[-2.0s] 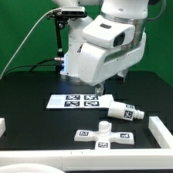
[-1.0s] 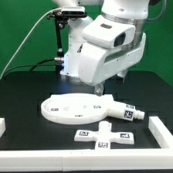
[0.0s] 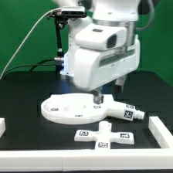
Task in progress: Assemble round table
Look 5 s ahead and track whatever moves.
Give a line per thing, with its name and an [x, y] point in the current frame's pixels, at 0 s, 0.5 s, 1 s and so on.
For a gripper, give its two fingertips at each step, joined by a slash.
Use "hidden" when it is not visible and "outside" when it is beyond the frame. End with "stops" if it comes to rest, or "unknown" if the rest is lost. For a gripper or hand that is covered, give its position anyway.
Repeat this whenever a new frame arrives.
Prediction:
white cross-shaped table base: [104, 136] [104, 136] [103, 136] [100, 139] [84, 136] [57, 131] [40, 134] stops
gripper: [104, 101]/[119, 93] [89, 125]/[106, 114] [91, 135]/[109, 123] [96, 132]/[104, 127] [92, 129]/[96, 126] [52, 120]/[57, 118] [40, 125]/[45, 121] [37, 126]/[44, 121] [38, 104]/[57, 96] [73, 99]/[88, 93] [112, 95]/[121, 90]

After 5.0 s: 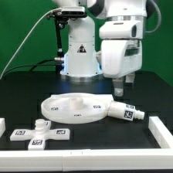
white cylindrical table leg: [125, 111] [125, 111] [125, 111] [125, 111] [126, 111] [129, 111] [138, 108] [135, 108] stops
gripper: [112, 95]/[121, 90] [127, 95]/[134, 91] [132, 109]/[139, 104] [130, 112]/[135, 106] [127, 114]/[130, 110] [132, 112]/[134, 109] [142, 109]/[145, 106] [139, 110]/[142, 107] [130, 100]/[135, 95] [111, 88]/[117, 84] [86, 89]/[96, 85]

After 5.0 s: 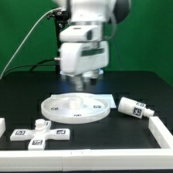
white round tabletop: [76, 108] [75, 109] [73, 110] [71, 111] [71, 111] [71, 111] [71, 111] [73, 104] [81, 104] [87, 113] [96, 120]
gripper: [86, 89]/[96, 85] [61, 99]/[74, 93] [57, 106]/[71, 100] [72, 98]/[83, 92] [64, 105]/[76, 98] [62, 112]/[74, 105] [65, 111]/[72, 106] [64, 105]/[72, 100] [74, 101]/[85, 96] [76, 104]/[86, 99] [86, 119]/[97, 112]

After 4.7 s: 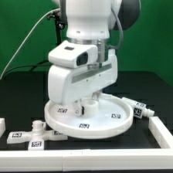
white round tabletop: [89, 116] [100, 123] [111, 130] [111, 134] stops
gripper: [80, 111]/[90, 106] [85, 119]/[96, 113] [103, 130]/[113, 123] [103, 137]/[114, 130] [103, 137]/[114, 130] [99, 127]/[118, 117] [119, 112]/[137, 104] [117, 109]/[136, 103] [110, 104]/[134, 99] [112, 97]/[139, 98] [115, 96]/[140, 99]

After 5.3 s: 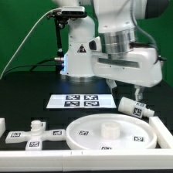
gripper: [117, 95]/[138, 99] [120, 93]/[130, 100] [123, 98]/[126, 103] [122, 100]/[125, 104] [130, 85]/[131, 85] [132, 76]/[135, 75] [134, 73]/[137, 71] [133, 89]/[135, 90] [125, 93]/[133, 94] [125, 93]/[133, 93] [127, 75]/[135, 70]

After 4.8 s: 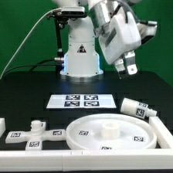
gripper: [124, 79]/[132, 75] [126, 76]/[135, 72] [134, 91]/[150, 89] [133, 93]/[152, 92] [134, 96]/[156, 95] [131, 96]/[157, 94] [133, 96]/[160, 93] [142, 97]/[166, 94] [140, 100]/[163, 96] [145, 102]/[164, 97] [144, 106]/[156, 99]

